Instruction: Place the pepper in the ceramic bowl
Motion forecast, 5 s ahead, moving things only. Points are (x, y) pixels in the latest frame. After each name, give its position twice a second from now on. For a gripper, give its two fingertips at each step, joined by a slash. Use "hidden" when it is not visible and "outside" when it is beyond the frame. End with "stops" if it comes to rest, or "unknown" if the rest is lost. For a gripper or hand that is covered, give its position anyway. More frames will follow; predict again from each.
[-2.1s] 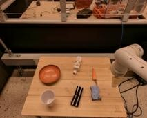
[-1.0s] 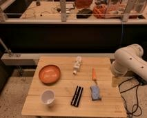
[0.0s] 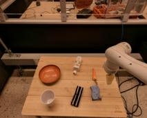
robot's right gripper: (108, 83)/(102, 67) (106, 81)/(99, 66) (104, 79)/(96, 65) (102, 79)/(94, 65) (102, 78)/(92, 65) (101, 78)/(91, 66) (100, 77)/(90, 66) (99, 78)/(90, 67) (100, 79)/(90, 67) (100, 79)/(91, 68) (101, 80)/(91, 69)

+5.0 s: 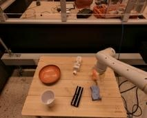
orange pepper: (94, 75) (94, 75) (94, 75) (94, 75) (94, 75) (94, 75) (98, 77) (104, 79) stops
robot's right gripper: (101, 80)/(91, 69) (101, 82)/(92, 70) (102, 83)/(92, 72) (102, 84)/(92, 73) (102, 85)/(92, 74) (102, 85)/(92, 75) (99, 83)/(94, 78) (94, 78)/(93, 77) (93, 79)/(91, 77) (98, 82)/(91, 73) (103, 83)/(94, 71)

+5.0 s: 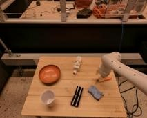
orange pepper: (104, 79) (104, 79) (104, 79) (104, 79) (104, 80) (102, 78) (100, 77) (99, 75) stops
robot's right gripper: (103, 83)/(94, 71) (104, 84)/(96, 71) (103, 85)/(95, 73) (102, 86)/(96, 75) (100, 83)/(97, 79) (96, 79)/(96, 78) (94, 77)/(94, 76) (96, 78)/(92, 72) (94, 77)/(90, 71) (95, 77)/(91, 71) (96, 77)/(91, 69)

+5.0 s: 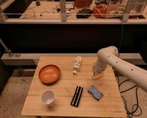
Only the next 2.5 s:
orange pepper: (99, 75) (97, 79) stops
robot's right gripper: (96, 77)/(91, 69) (96, 78)/(90, 68) (93, 75)/(90, 70) (96, 78)/(91, 68) (98, 79)/(93, 69) (99, 82)/(92, 69)

